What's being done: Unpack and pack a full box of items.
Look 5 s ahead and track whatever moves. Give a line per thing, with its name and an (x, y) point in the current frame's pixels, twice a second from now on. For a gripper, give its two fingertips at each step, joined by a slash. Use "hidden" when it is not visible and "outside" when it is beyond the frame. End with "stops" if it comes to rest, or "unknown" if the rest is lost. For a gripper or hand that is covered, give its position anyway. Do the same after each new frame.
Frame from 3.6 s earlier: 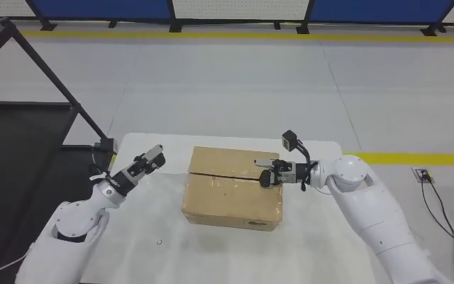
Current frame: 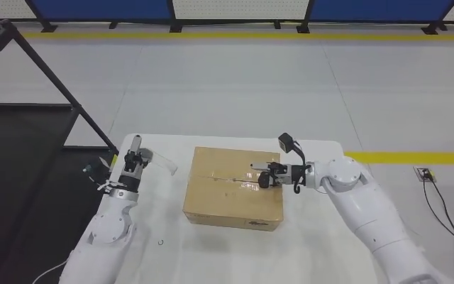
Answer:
clear tape strip: (157, 160) (165, 148) (177, 148) (189, 146) (199, 144) (203, 146) (210, 149) (213, 149) (212, 147) (210, 149) (212, 160)
robot's left gripper: (145, 151)/(137, 136) (154, 136)/(142, 126) (170, 138)/(164, 128) (198, 136)/(198, 127) (200, 137)/(204, 126) (202, 139)/(209, 124) (210, 141)/(217, 123) (212, 142)/(220, 122) (211, 142)/(219, 123) (193, 157)/(205, 146) (159, 185)/(171, 179)
robot's right gripper: (251, 165)/(260, 182) (255, 153)/(256, 171) (253, 155)/(251, 176) (253, 158)/(252, 166) (249, 169)/(252, 162) (246, 182)/(257, 159) (231, 191)/(256, 154) (237, 174)/(246, 161) (246, 161)/(246, 161) (250, 151)/(250, 150) (257, 152)/(257, 152)

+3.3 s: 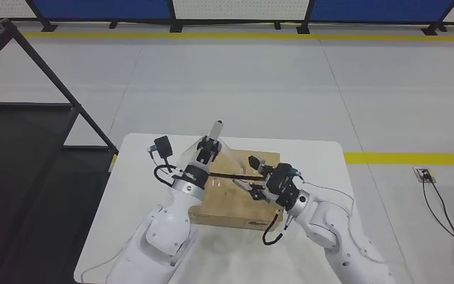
clear tape strip: (213, 150) (212, 147) (212, 147) (210, 154) (214, 166) (215, 165) (218, 162) (229, 151) (241, 140) (250, 132) (252, 139)
robot's left gripper: (212, 142)/(219, 122) (211, 141)/(218, 121) (205, 148)/(215, 133) (173, 177)/(188, 172) (143, 185)/(151, 177) (128, 184)/(130, 170) (127, 192)/(155, 202) (152, 194)/(188, 218) (170, 197)/(206, 225) (173, 188)/(193, 201) (181, 189)/(170, 179)
robot's right gripper: (232, 184)/(252, 156) (244, 165)/(245, 164) (249, 151)/(249, 151) (253, 150)/(253, 150) (260, 153)/(261, 153) (264, 149)/(264, 149) (264, 137)/(264, 137) (274, 128)/(274, 128) (278, 118)/(278, 118) (285, 106)/(285, 106) (281, 120)/(281, 120)

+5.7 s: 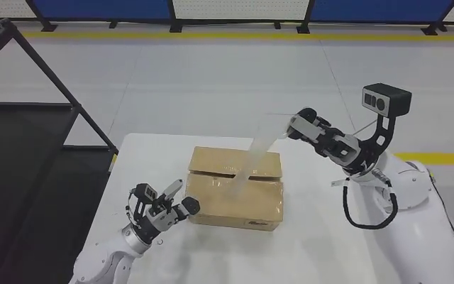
clear tape strip: (255, 150) (257, 153) (258, 153) (259, 146) (260, 136) (260, 134) (255, 147) (249, 160) (242, 170) (239, 175) (235, 180)
robot's left gripper: (197, 204)/(178, 180) (220, 218)/(205, 186) (234, 218)/(221, 185) (229, 212)/(221, 193) (221, 194)/(220, 201) (238, 200)/(239, 210) (227, 198)/(227, 198) (205, 213)/(205, 213) (202, 212)/(202, 213) (190, 207)/(191, 207) (189, 203)/(189, 203)
robot's right gripper: (290, 120)/(290, 120) (285, 124)/(284, 124) (281, 127)/(281, 127) (295, 108)/(294, 107) (304, 92)/(304, 92) (304, 89)/(304, 89) (306, 93)/(306, 92) (301, 117)/(301, 117) (298, 128)/(298, 128) (301, 140)/(301, 141) (295, 162)/(295, 163)

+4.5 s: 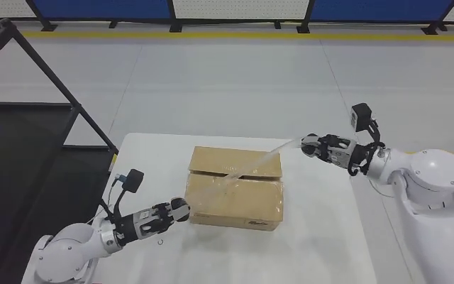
clear tape strip: (239, 175) (235, 180) (230, 178) (225, 175) (224, 176) (225, 179) (224, 179) (226, 178) stops
robot's left gripper: (190, 207)/(191, 207) (189, 203)/(189, 203) (189, 201)/(189, 202) (176, 192)/(176, 192) (174, 187)/(174, 187) (167, 173)/(167, 173) (169, 179)/(169, 179) (174, 180)/(174, 180) stops
robot's right gripper: (301, 140)/(301, 141) (295, 162)/(295, 163) (293, 164)/(294, 164) (280, 170)/(280, 171) (278, 176)/(279, 176) (279, 181)/(279, 181) (279, 175)/(280, 175) (279, 177)/(279, 177) (283, 175)/(283, 175) stops

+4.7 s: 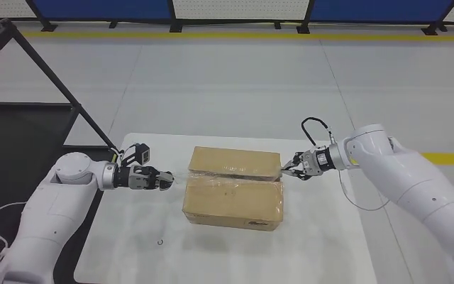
robot's left gripper: (175, 179)/(175, 179) (176, 178)/(176, 177) (172, 185)/(175, 166) (163, 179)/(158, 153) (163, 181)/(156, 157) (166, 200)/(166, 190) (172, 211)/(173, 204) (178, 194)/(167, 188) (178, 181)/(163, 175) (170, 191)/(158, 184) (172, 199)/(162, 187)
robot's right gripper: (281, 172)/(281, 172) (282, 174)/(283, 175) (282, 175)/(282, 176) (279, 170)/(282, 181) (282, 150)/(293, 193) (287, 126)/(290, 170) (289, 133)/(288, 178) (294, 139)/(293, 185) (287, 148)/(285, 194) (260, 158)/(263, 196) (254, 158)/(258, 195)

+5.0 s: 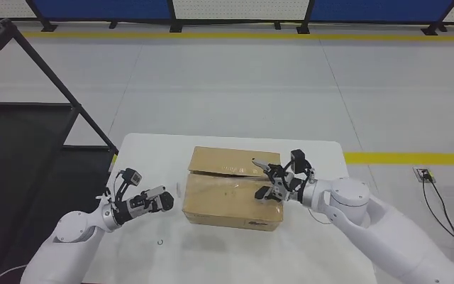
clear tape strip: (231, 184) (230, 180) (230, 176) (229, 174) stops
robot's left gripper: (172, 199)/(162, 187) (178, 197)/(167, 185) (177, 187)/(163, 177) (176, 178)/(160, 168) (172, 174)/(155, 163) (171, 179)/(151, 167) (176, 172)/(157, 159) (163, 176)/(141, 162) (150, 178)/(124, 167) (141, 186)/(112, 177) (138, 191)/(107, 183)
robot's right gripper: (254, 158)/(258, 195) (237, 154)/(244, 188) (238, 145)/(240, 180) (242, 141)/(243, 176) (236, 144)/(239, 177) (239, 145)/(241, 177) (230, 150)/(236, 179) (229, 150)/(236, 180) (213, 149)/(226, 174) (189, 149)/(205, 172) (173, 153)/(193, 173)

